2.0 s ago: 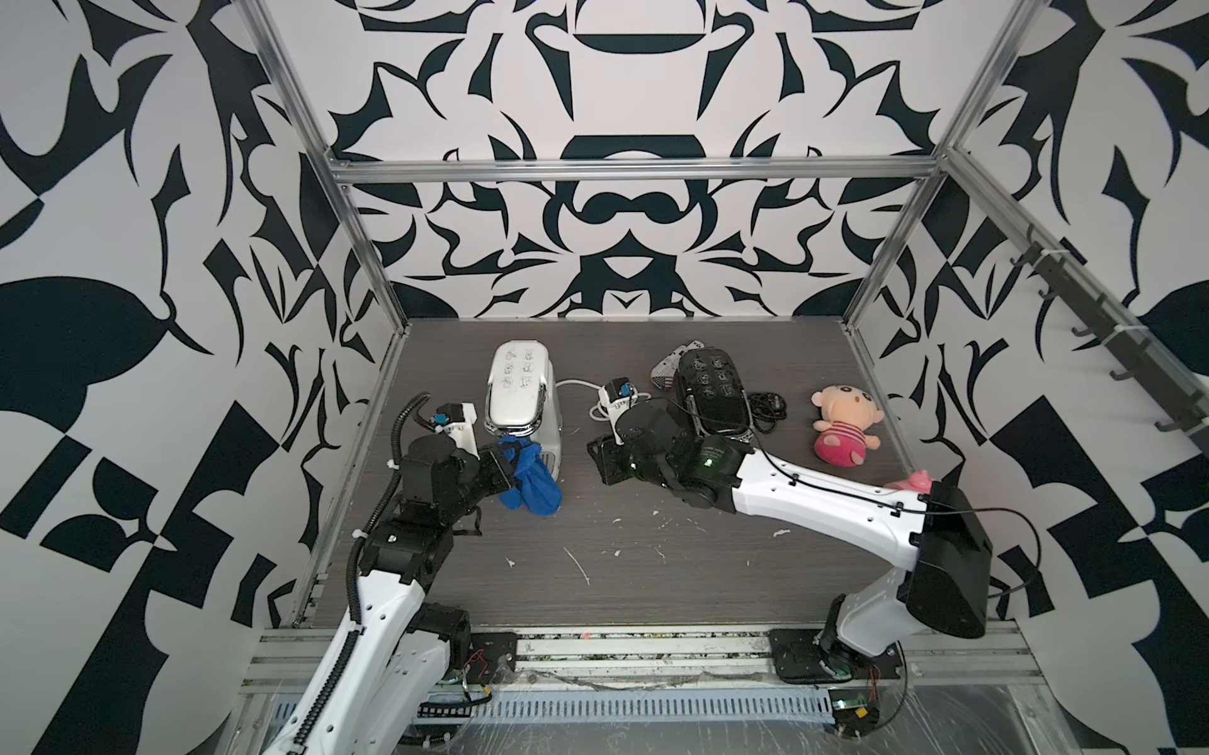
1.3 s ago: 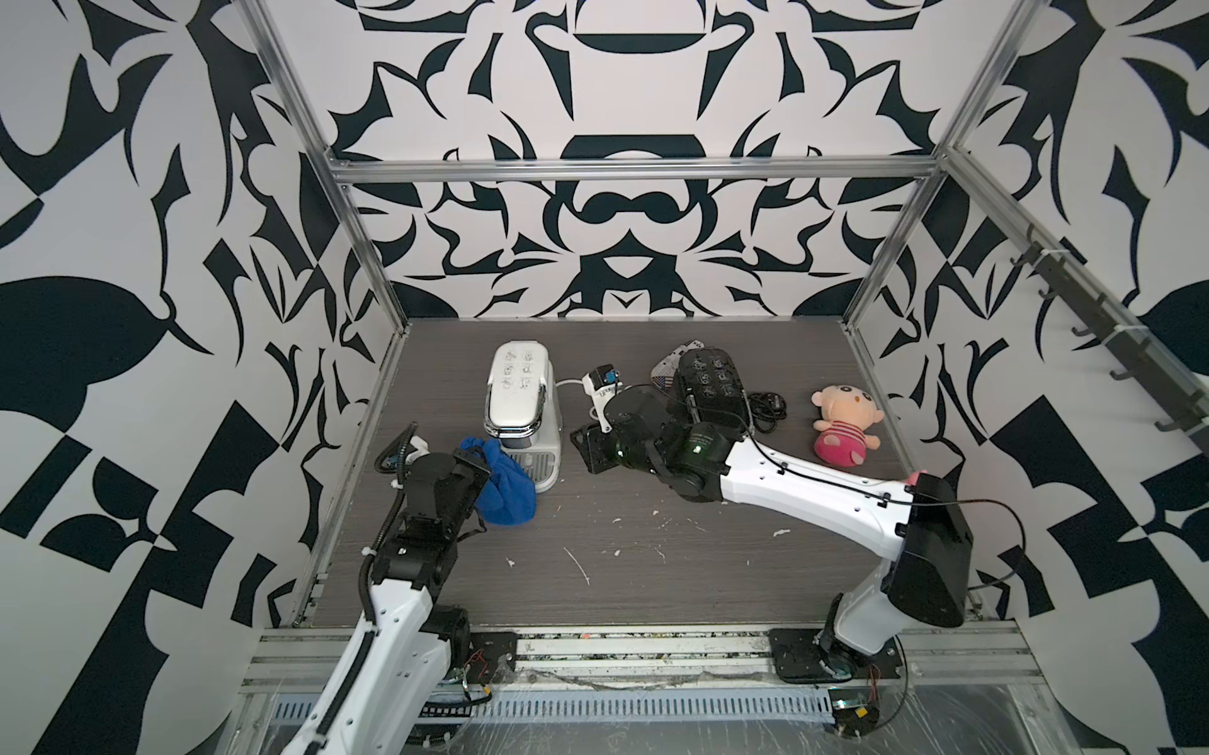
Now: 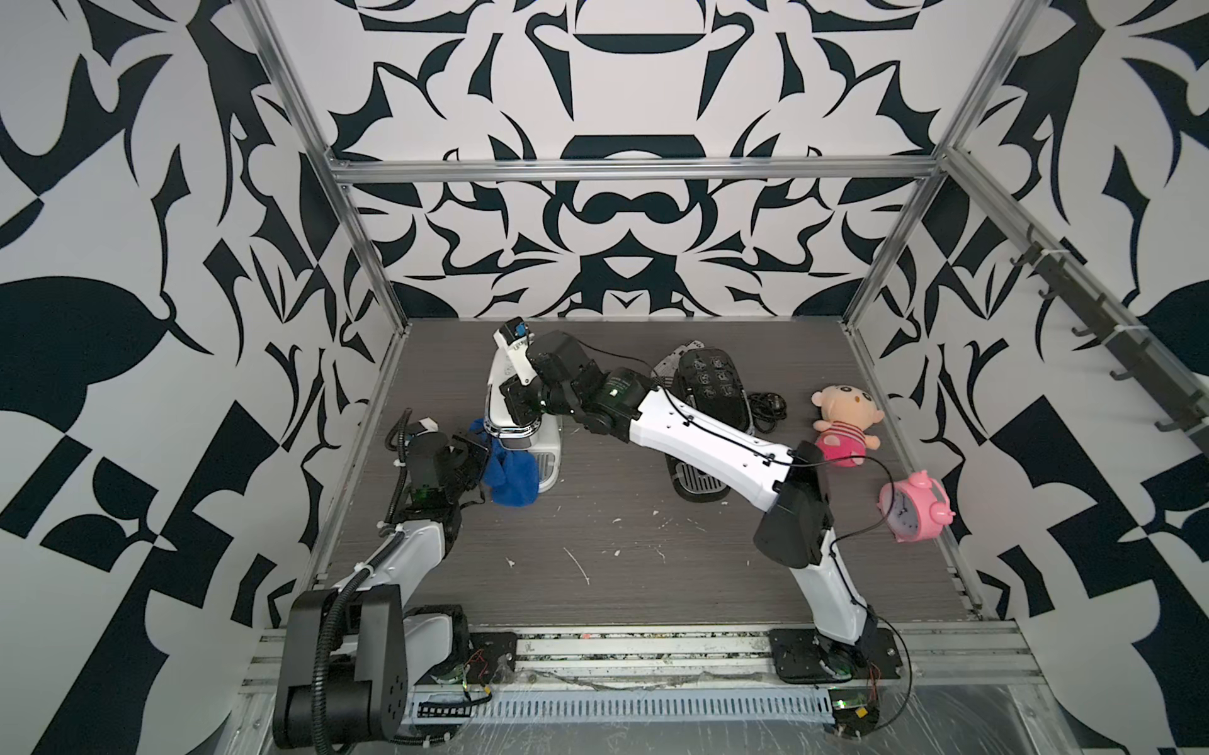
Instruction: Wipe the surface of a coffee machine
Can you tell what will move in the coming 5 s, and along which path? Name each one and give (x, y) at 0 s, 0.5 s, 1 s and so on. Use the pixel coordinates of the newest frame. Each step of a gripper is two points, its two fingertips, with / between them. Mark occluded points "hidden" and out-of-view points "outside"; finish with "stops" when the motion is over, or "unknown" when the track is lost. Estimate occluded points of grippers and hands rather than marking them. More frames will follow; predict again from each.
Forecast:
blue cloth: (506, 468) (498, 460) (503, 465) (506, 466) (492, 454) (451, 388) (507, 316) (544, 315) (563, 317) (561, 321) (563, 366)
left gripper: (487, 442)/(493, 449) (481, 430)/(489, 438) (496, 444)/(502, 451) (501, 445)/(507, 452) (482, 428)/(490, 435) (440, 362)/(450, 366) (500, 295)/(506, 302) (544, 291)/(548, 298) (557, 308)/(561, 315) (552, 310)/(557, 317) (488, 293)/(495, 304)
right gripper: (502, 398)/(514, 413) (499, 394)/(510, 411) (499, 394)/(510, 411) (498, 392)/(510, 409) (492, 391)/(503, 408) (481, 391)/(494, 408) (527, 374)/(534, 383) (542, 344)/(548, 357) (553, 336)/(559, 347) (557, 330)/(561, 338) (562, 370)/(564, 378)

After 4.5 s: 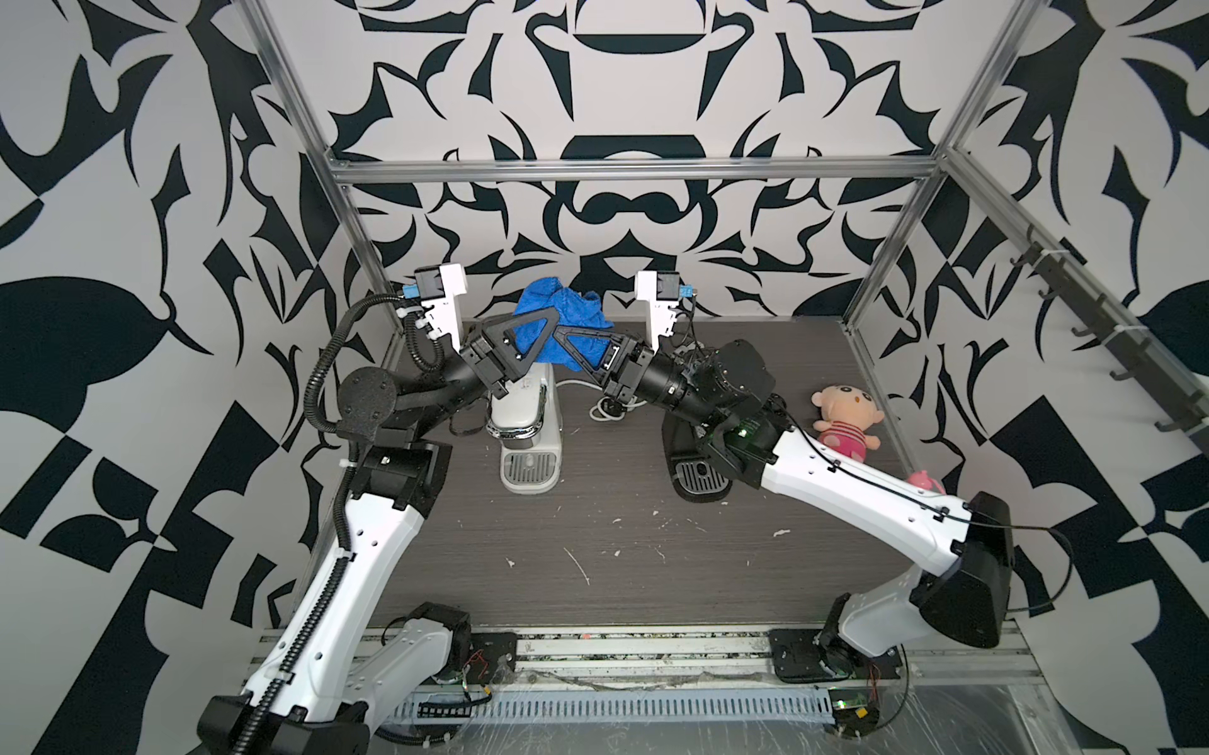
blue cloth: (561, 321) (563, 366) (560, 405) (556, 428) (551, 428) (550, 425) (549, 430) (545, 447) (531, 451) (515, 451) (527, 449)
left gripper: (552, 310)/(557, 317) (488, 293)/(495, 304) (490, 326)/(494, 339) (498, 352)/(499, 366) stops
right gripper: (557, 330)/(561, 338) (562, 370)/(564, 378) (557, 406)/(560, 414) (553, 427)/(557, 436) (550, 428)/(554, 438) (547, 427)/(550, 436) (547, 432)/(550, 441) (547, 448)/(550, 455) (534, 450)/(536, 457) stops

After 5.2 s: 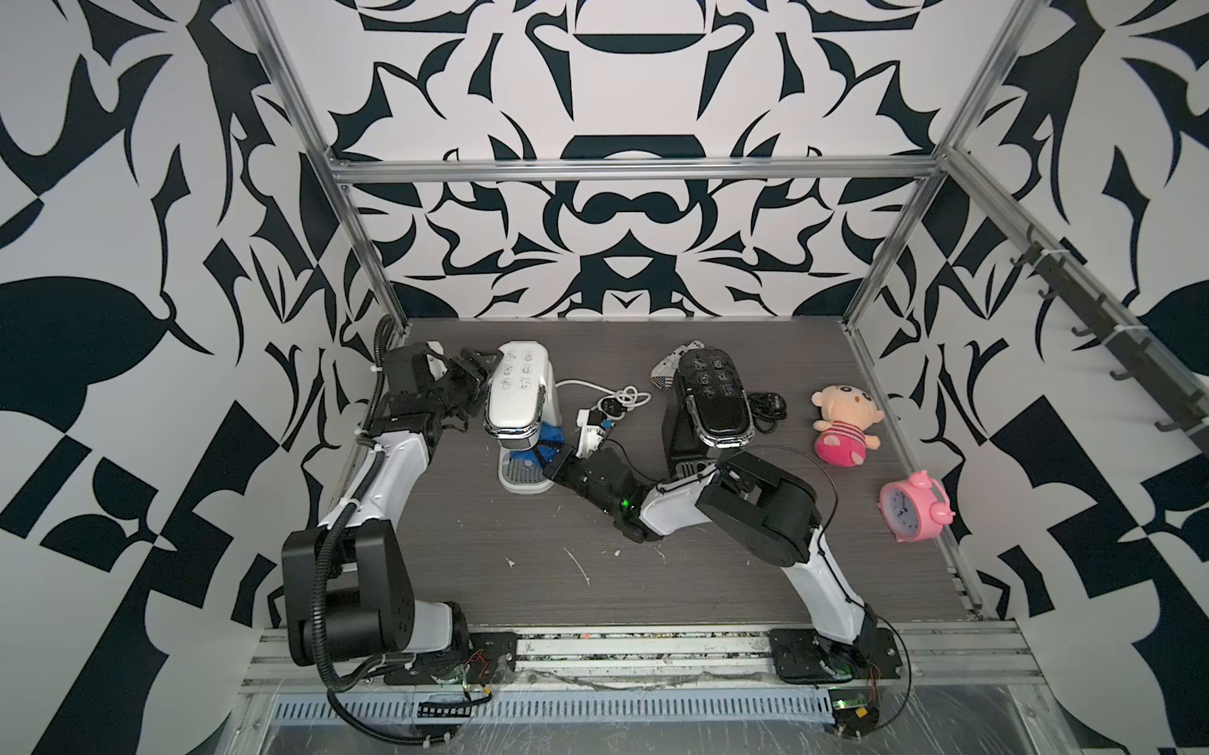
blue cloth: (540, 447) (548, 439) (523, 457) (533, 455) (533, 450) (534, 445) (521, 446) (499, 451) (518, 453) stops
right gripper: (538, 451)/(536, 459) (542, 439)/(538, 447) (521, 457)/(520, 464) (531, 455)/(527, 462) (532, 453)/(529, 460) (532, 450)/(530, 458) (521, 451)/(520, 458) (502, 453)/(501, 461) (514, 455)/(512, 462) stops

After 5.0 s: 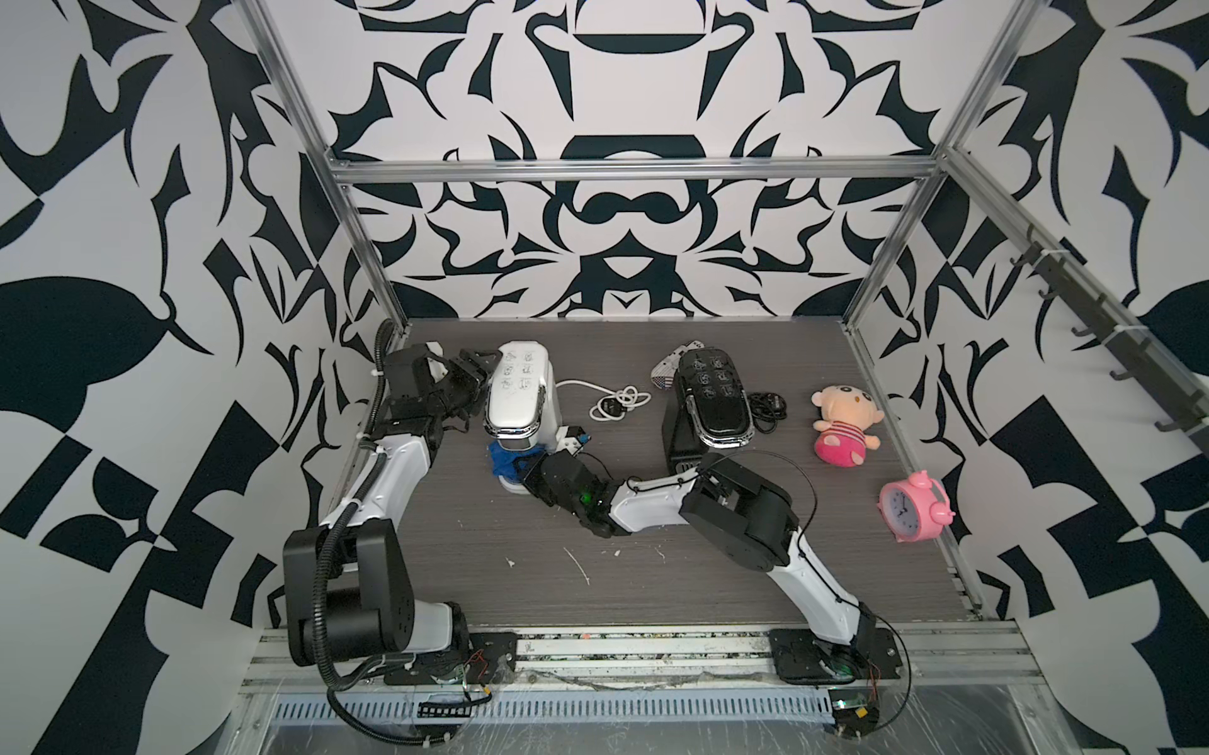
blue cloth: (516, 459) (522, 461) (522, 458) (538, 450) (543, 437) (536, 442) (532, 446) (540, 437) (535, 444) (519, 455) (506, 458)
right gripper: (516, 462)/(514, 470) (523, 461)/(522, 469) (522, 459)/(522, 467) (537, 451)/(535, 459) (539, 438)/(537, 446) (534, 442)/(532, 449) (530, 445)/(530, 452) (536, 437)/(536, 446) (532, 445)/(532, 453) (520, 456)/(519, 463) (508, 460)/(506, 467)

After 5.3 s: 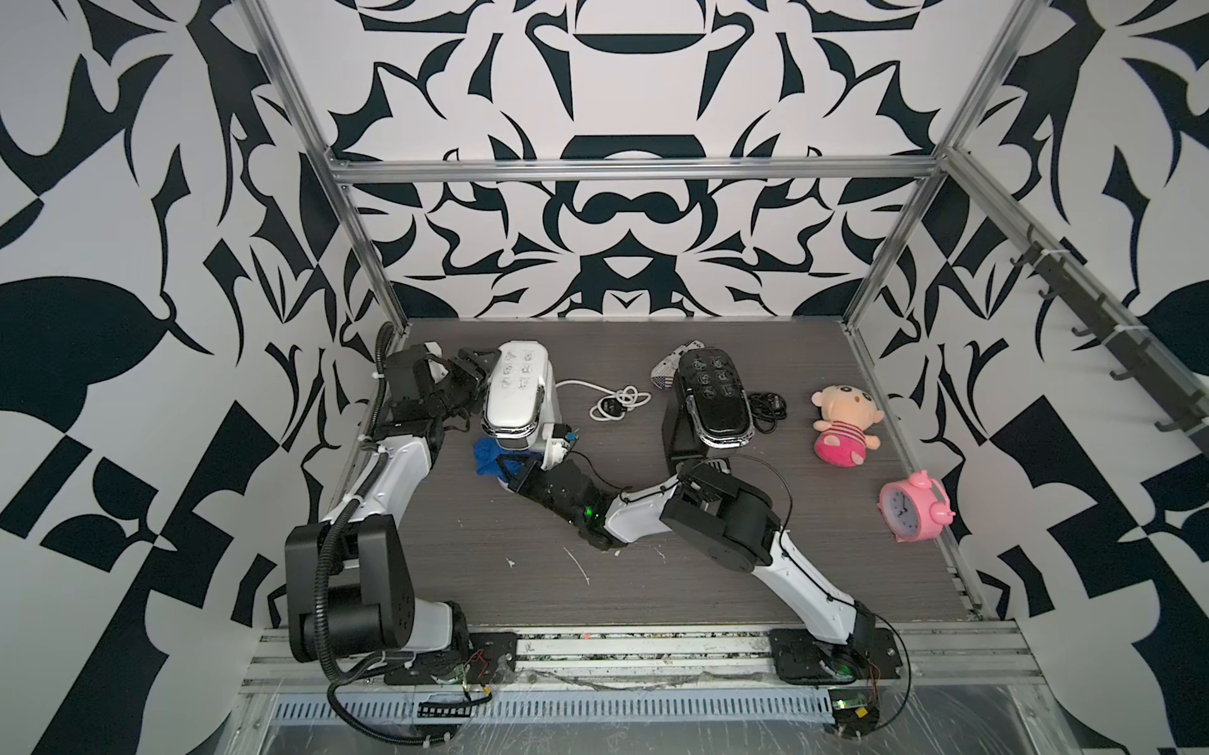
blue cloth: (499, 461) (530, 467) (576, 443) (626, 416) (670, 402) (715, 388) (720, 385) (722, 389) (718, 385) (720, 387) (695, 377)
left gripper: (499, 353)/(497, 366) (499, 352)/(497, 365) (487, 348)/(489, 361) (516, 346)/(519, 358) (577, 347)/(579, 357) (638, 347)/(638, 357) (642, 347)/(642, 357) (642, 347)/(642, 357) (642, 349)/(642, 359) (642, 351)/(642, 361) (635, 342)/(635, 351)
right gripper: (501, 462)/(499, 470) (532, 468)/(530, 475) (578, 443)/(577, 450) (625, 414)/(625, 422) (665, 396)/(666, 404) (706, 379)/(707, 386) (710, 374)/(712, 381) (708, 377)/(712, 385) (689, 372)/(695, 377) (705, 385)/(710, 391) (703, 366)/(705, 374)

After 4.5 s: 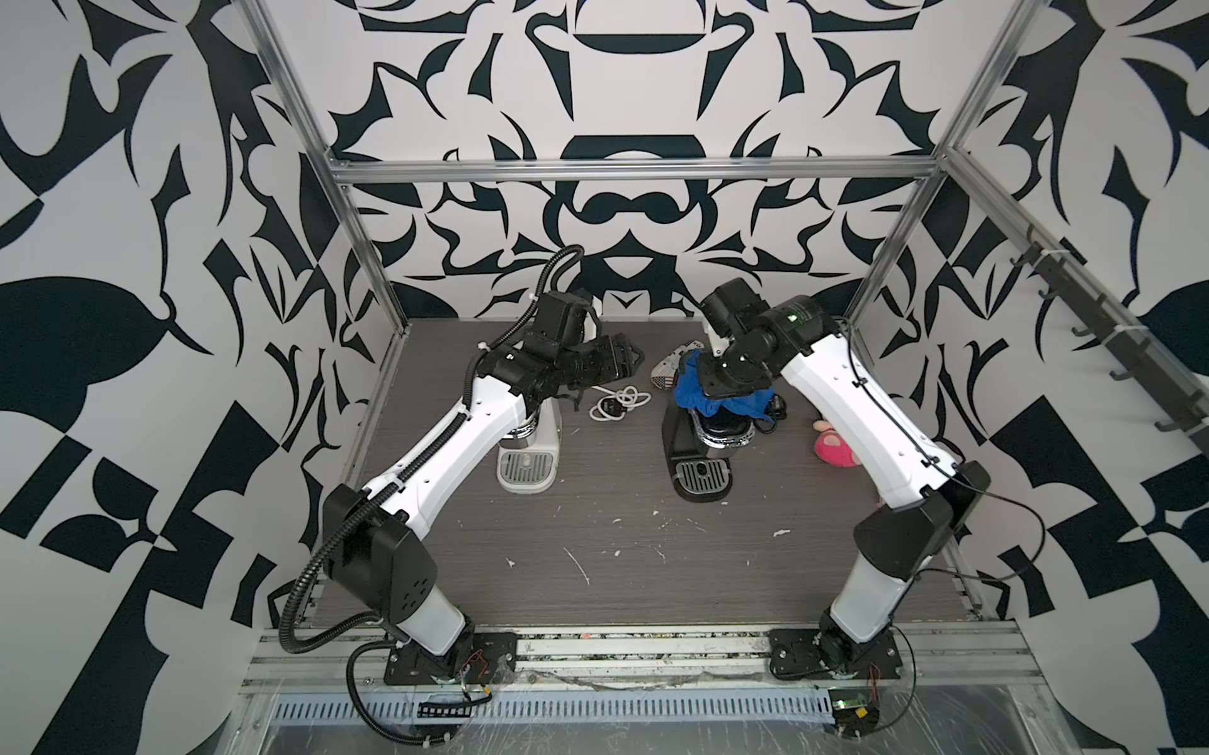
blue cloth: (720, 387) (695, 377) (722, 394) (717, 394) (713, 394) (712, 401) (718, 417) (716, 387) (716, 362) (723, 360) (729, 359)
left gripper: (642, 351)/(642, 361) (635, 342)/(635, 351) (640, 344)/(640, 353) (650, 341)/(650, 350) (659, 338)/(659, 347) (666, 337)/(666, 346) (667, 338)/(667, 347) (671, 338)/(670, 347) (676, 340)/(674, 350) (682, 349)/(680, 361) (688, 357)/(686, 370)
right gripper: (705, 385)/(710, 391) (703, 366)/(705, 374) (723, 385)/(725, 393) (716, 384)/(717, 391) (708, 382)/(709, 390) (705, 387)/(707, 395) (710, 402)/(712, 410) (712, 374)/(713, 381) (717, 351)/(716, 359) (730, 353)/(728, 361) (742, 355)/(739, 362)

